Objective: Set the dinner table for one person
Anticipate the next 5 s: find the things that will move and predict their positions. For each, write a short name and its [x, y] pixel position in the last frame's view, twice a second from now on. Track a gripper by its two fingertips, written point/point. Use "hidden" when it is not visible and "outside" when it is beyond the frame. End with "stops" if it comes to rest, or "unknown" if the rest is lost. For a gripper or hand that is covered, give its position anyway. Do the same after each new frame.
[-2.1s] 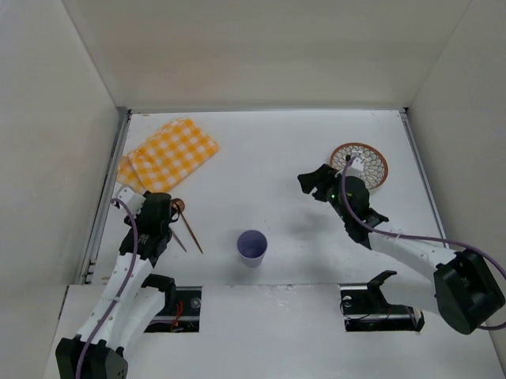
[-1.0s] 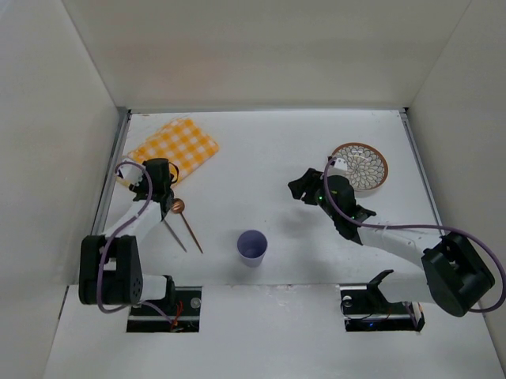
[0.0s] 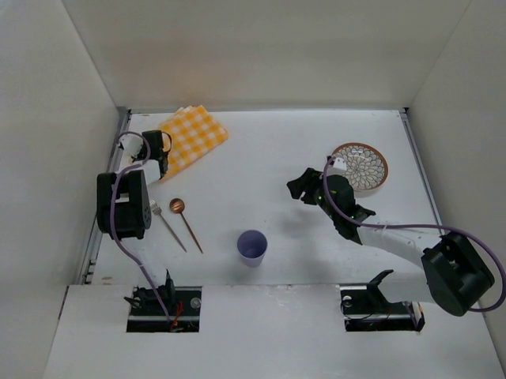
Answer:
yellow checkered cloth: [182, 144] [200, 141] [208, 144] [209, 144] [213, 146] [238, 161] [261, 164] [270, 167] [270, 167] [265, 167] [262, 167]
robot's left gripper: [155, 162]/[158, 158] [210, 165]/[214, 161] [204, 160]/[212, 151] [190, 165]/[195, 155] [194, 161]/[196, 158] [265, 141]/[268, 140] [311, 155]/[320, 157] [231, 160]/[246, 156] [220, 202]/[230, 197] [204, 196]/[206, 194] [196, 186]/[202, 181]
robot's right gripper: [288, 183]/[301, 185] [289, 183]/[302, 185] [290, 182]/[303, 185] [290, 182]/[303, 185] [289, 183]/[302, 186] [302, 177]/[316, 183] [345, 173]/[356, 185] [339, 182]/[343, 186] [324, 179]/[336, 188] [318, 179]/[332, 189] [316, 182]/[328, 190]

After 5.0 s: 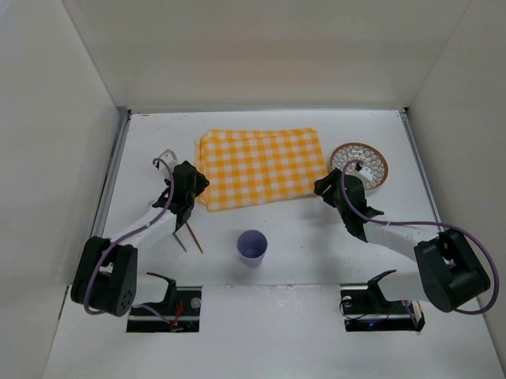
yellow checkered cloth: [262, 167] [260, 167] [255, 166] [255, 166] [255, 166] [255, 166] [255, 166] [255, 166] [255, 166] [259, 170] [263, 182]
robot's left gripper: [194, 183]/[203, 176] [217, 205]/[226, 199] [202, 203]/[207, 196] [205, 201]/[212, 194] [203, 199]/[211, 191] [205, 202]/[215, 195] [204, 203]/[215, 196] [197, 208]/[207, 201] [201, 204]/[208, 197] [206, 201]/[208, 200] [209, 218]/[212, 216]
robot's right gripper: [317, 182]/[329, 190] [321, 182]/[329, 188] [318, 186]/[321, 188] [312, 170]/[314, 171] [313, 181]/[318, 186] [313, 180]/[317, 182] [316, 193]/[327, 201] [314, 191]/[319, 195] [315, 192]/[317, 193] [320, 198]/[320, 199] [327, 208]/[327, 209]

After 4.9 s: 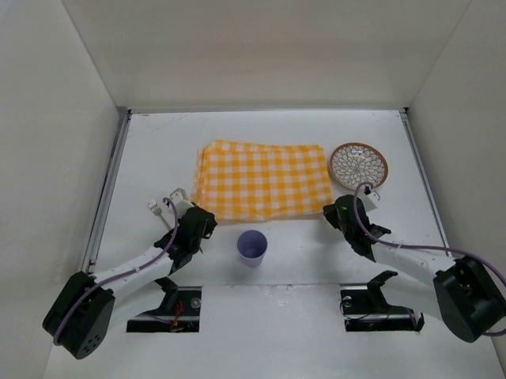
patterned plate with brown rim: [359, 167] [359, 167] [359, 167] [359, 166] [360, 169] [316, 177] [271, 185] [257, 185] stops
robot's left gripper: [210, 215]/[212, 213] [203, 220]/[210, 215] [211, 202]/[221, 197] [209, 200]/[221, 195] [207, 202]/[218, 197] [205, 200]/[216, 194] [201, 201]/[211, 196] stops
robot's right gripper: [325, 207]/[326, 207] [326, 205]/[337, 214] [367, 179]/[376, 192] [371, 185]/[377, 196] [374, 186]/[374, 186] [355, 163]/[355, 163] [286, 192]/[286, 193] [277, 187]/[278, 188] [275, 179]/[286, 187] [280, 205]/[282, 205] [258, 234]/[270, 227]

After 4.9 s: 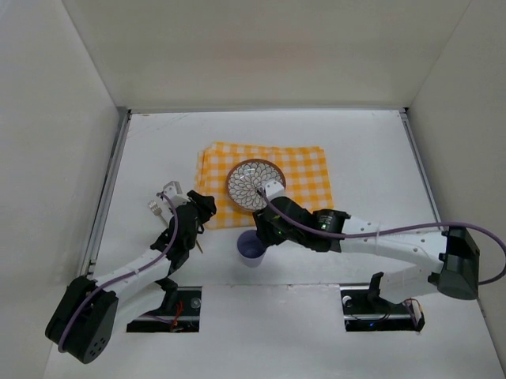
purple cup: [252, 248] [256, 237] [299, 147] [315, 144] [313, 148] stops
copper spoon: [186, 223] [186, 223] [186, 223] [186, 223] [186, 223] [186, 223] [186, 223] [186, 223] [186, 222] [186, 213] [249, 185]
robot's left gripper: [201, 202]/[211, 197] [201, 202]/[211, 196] [202, 202]/[212, 196] [202, 203]/[213, 197] [202, 204]/[213, 198] [200, 204]/[211, 198] [191, 202]/[198, 198] [180, 225]/[188, 221] [184, 229]/[191, 225] [183, 225]/[185, 223] [253, 190]/[256, 189]
robot's right gripper: [258, 233]/[269, 227] [263, 228]/[263, 228] [316, 143]/[316, 143] [331, 141]/[331, 141] [327, 143]/[333, 145] [329, 132]/[344, 137] [326, 162]/[326, 162] [309, 181]/[318, 183] [303, 181]/[313, 183] [304, 180]/[315, 183] [313, 176]/[324, 180]

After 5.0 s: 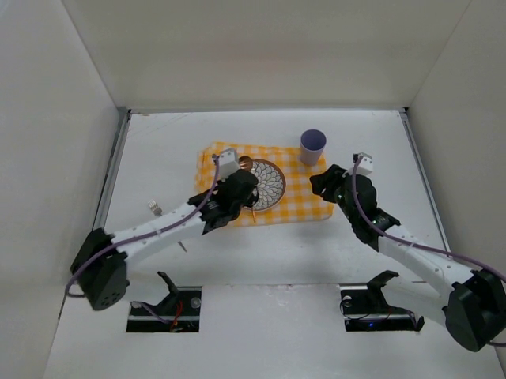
copper spoon: [248, 185] [282, 180] [292, 182] [294, 185] stops
silver fork: [167, 224] [167, 224] [167, 224] [167, 224] [167, 224] [167, 224] [167, 224] [172, 216] [204, 192] [215, 184] [215, 186]
robot's left gripper: [248, 189]/[251, 188] [287, 181]/[290, 181] [293, 186]/[296, 185] [295, 188]/[301, 186] [266, 184]/[277, 181] [166, 220]/[175, 212] [167, 232]/[174, 226] [171, 229]/[173, 227] [213, 188]/[217, 187] [217, 192]/[220, 192] [215, 192]/[218, 193]
robot's right gripper: [312, 177]/[323, 180] [323, 175]/[334, 180] [326, 174]/[336, 180] [326, 174]/[337, 180] [329, 176]/[332, 178] [315, 182]/[319, 184] [313, 183]/[317, 185] [312, 183]/[318, 185] stops

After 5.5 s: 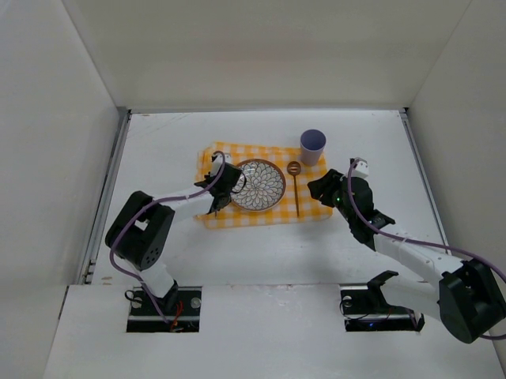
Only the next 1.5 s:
robot's left gripper: [214, 194]/[218, 195] [208, 187]/[218, 186] [176, 206]/[189, 198] [155, 221]/[165, 209]
robot's right gripper: [309, 183]/[319, 187] [309, 182]/[320, 186] [318, 177]/[329, 182] [342, 176]/[353, 187]

